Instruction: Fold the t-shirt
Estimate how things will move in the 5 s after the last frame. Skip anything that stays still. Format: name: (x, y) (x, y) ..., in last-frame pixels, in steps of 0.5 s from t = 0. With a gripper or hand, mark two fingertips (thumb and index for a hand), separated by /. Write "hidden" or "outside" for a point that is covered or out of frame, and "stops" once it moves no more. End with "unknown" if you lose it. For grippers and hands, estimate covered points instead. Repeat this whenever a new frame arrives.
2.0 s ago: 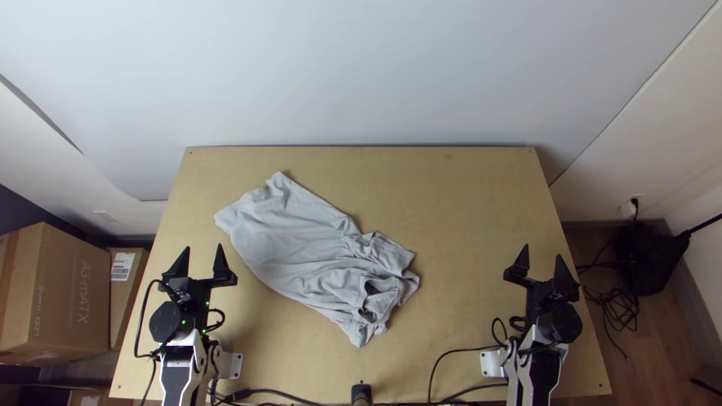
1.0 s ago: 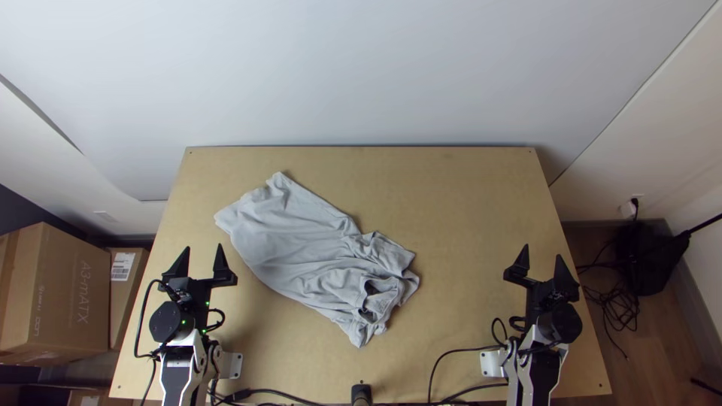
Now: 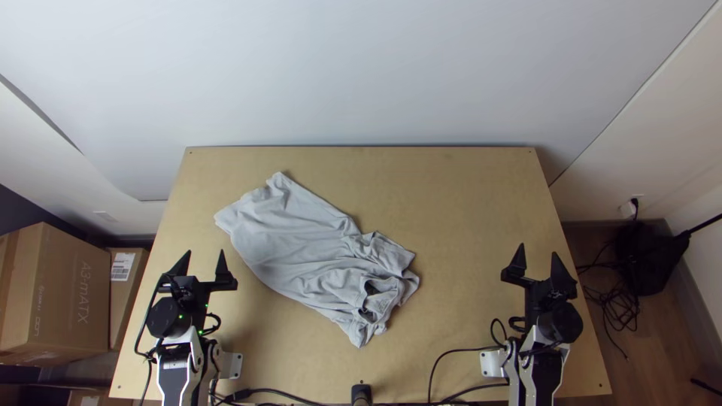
robot's left gripper: (192, 250)/(228, 250) (164, 231)/(209, 233) (148, 202)/(195, 205) (171, 220)/(207, 212) (179, 226)/(210, 214) (177, 227)/(208, 214) (175, 227)/(206, 213) (177, 225)/(209, 213) (211, 169)/(241, 161) (241, 163)/(268, 157) (262, 172)/(288, 166)
robot's right gripper: (521, 242)/(555, 252) (532, 219)/(573, 224) (513, 192)/(552, 195) (465, 252)/(494, 259) (430, 287)/(456, 300) (412, 278)/(437, 288) (404, 282)/(430, 291) (399, 281)/(424, 288) (406, 272)/(431, 280) stops

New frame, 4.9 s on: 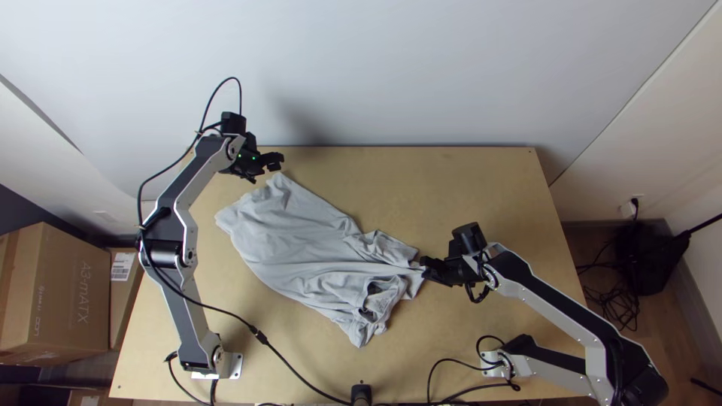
light grey t-shirt: (319, 258) (320, 258) (334, 254) (341, 222) (338, 164) (346, 160) (335, 230) (335, 290) (343, 296) (345, 267) (344, 233)
robot's left gripper: (262, 171)/(287, 166) (266, 179)/(291, 174) (259, 174)/(284, 167) (204, 137)/(235, 126) (149, 87)/(184, 69) (15, 73)/(57, 46) outside (151, 202)/(187, 191) (217, 209)/(244, 201) (226, 175)/(252, 166) (235, 143)/(259, 135)
robot's right gripper: (410, 269)/(434, 279) (413, 268)/(437, 280) (440, 239)/(460, 256) (459, 172)/(485, 181) (477, 67)/(510, 74) (557, 39)/(598, 37) (667, 128)/(697, 100) (488, 151)/(518, 143) (424, 182)/(448, 182) (432, 156)/(455, 161) (435, 136)/(457, 143)

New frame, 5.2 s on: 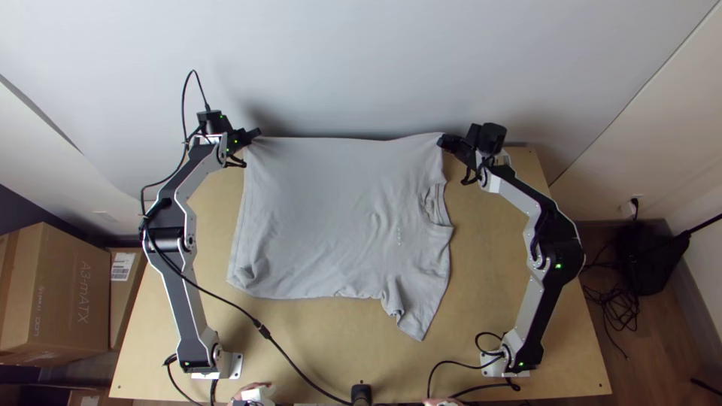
light grey t-shirt: (343, 222) (342, 224) (342, 224) (342, 224) (342, 224) (342, 224) (342, 224) (341, 224) (341, 224) (343, 222) (345, 207)
hand on the left: (259, 404)/(269, 385) (241, 404)/(249, 392) outside outside outside outside outside outside outside outside outside
robot's left gripper: (237, 135)/(260, 126) (228, 119)/(253, 108) (176, 119)/(205, 105) (159, 177)/(193, 167) (160, 194)/(195, 185) (166, 202)/(202, 194) (199, 264)/(230, 277) (218, 267)/(242, 282) (233, 266)/(254, 281) (225, 261)/(248, 273) (220, 240)/(220, 240)
robot's right gripper: (435, 129)/(456, 135) (462, 119)/(481, 133) (499, 142)/(516, 164) (466, 244)/(488, 263) (445, 275)/(470, 289) (430, 264)/(454, 275) (420, 250)/(445, 260) (418, 247)/(443, 258) (420, 248)/(444, 259) (433, 245)/(457, 258) (445, 241)/(468, 256)

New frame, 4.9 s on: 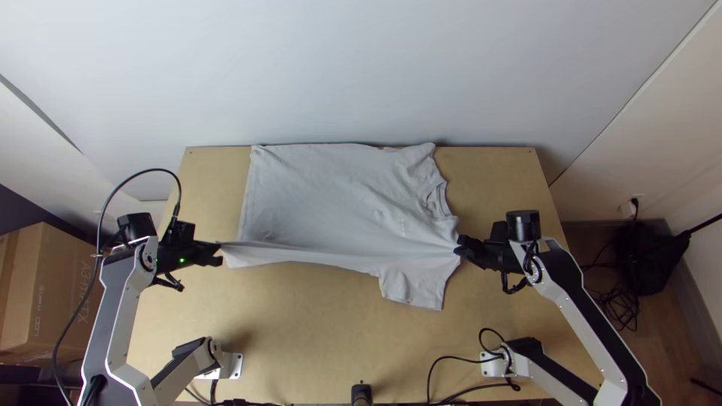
light grey t-shirt: (346, 212) (341, 187) (328, 136) (314, 116) (372, 276) (363, 302) (360, 299) (361, 277) (363, 255) stops
robot's left gripper: (221, 246)/(221, 246) (201, 202)/(201, 202) (126, 100)/(126, 100) (21, 56)/(21, 56) outside (121, 191)/(121, 191) (224, 222)/(224, 222) (240, 193)/(240, 193) (235, 161)/(261, 155) (250, 156)/(250, 156) (245, 170)/(245, 170)
robot's right gripper: (444, 242)/(466, 256) (463, 183)/(492, 190) (483, 92)/(521, 91) (559, 30)/(608, 28) outside (534, 179)/(572, 169) (442, 222)/(469, 220) (437, 185)/(462, 189) (437, 159)/(461, 164) (434, 151)/(456, 159) (439, 159)/(462, 168)

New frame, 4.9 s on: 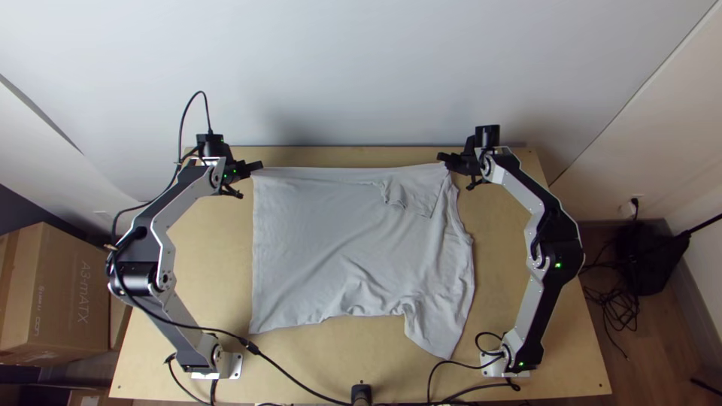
robot's left gripper: (246, 168)/(246, 168) (244, 183)/(244, 183) (246, 204)/(246, 204) (232, 222)/(259, 215) (219, 228)/(246, 220) (219, 249)/(249, 244) (218, 254)/(249, 251) (224, 276)/(255, 278) (232, 311)/(262, 320) (232, 320)/(263, 330) (244, 327)/(272, 337)
robot's right gripper: (437, 157)/(460, 165) (444, 169)/(468, 177) (444, 195)/(469, 203) (448, 206)/(472, 215) (477, 217)/(503, 229) (462, 289)/(492, 305) (453, 315)/(484, 327) (445, 321)/(477, 329) (442, 325)/(474, 330) (442, 322)/(474, 326) (441, 317)/(473, 322)

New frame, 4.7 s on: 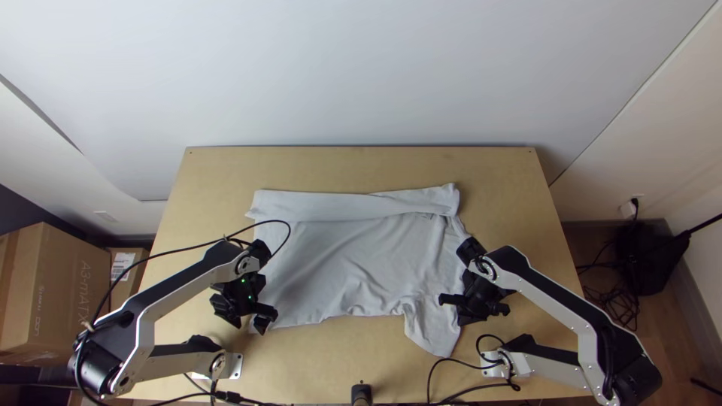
light grey t-shirt: (363, 261) (363, 257) (363, 254) (361, 239) (361, 226) (359, 221) stops
robot's left gripper: (237, 327)/(267, 336) (243, 321)/(270, 332) (228, 312)/(256, 319) (242, 264)/(242, 264) (232, 226)/(256, 229) (251, 196)/(251, 196) (244, 200)/(270, 202) (225, 199)/(250, 194) (235, 222)/(253, 212) (250, 219)/(267, 210) (269, 216)/(290, 209)
robot's right gripper: (442, 321)/(474, 326) (446, 311)/(478, 318) (463, 296)/(496, 300) (460, 260)/(492, 262) (454, 221)/(485, 220) (445, 198)/(474, 196) (433, 193)/(460, 191) (466, 161)/(495, 166) (469, 151)/(482, 173) (463, 158)/(477, 181) (464, 166)/(478, 188)

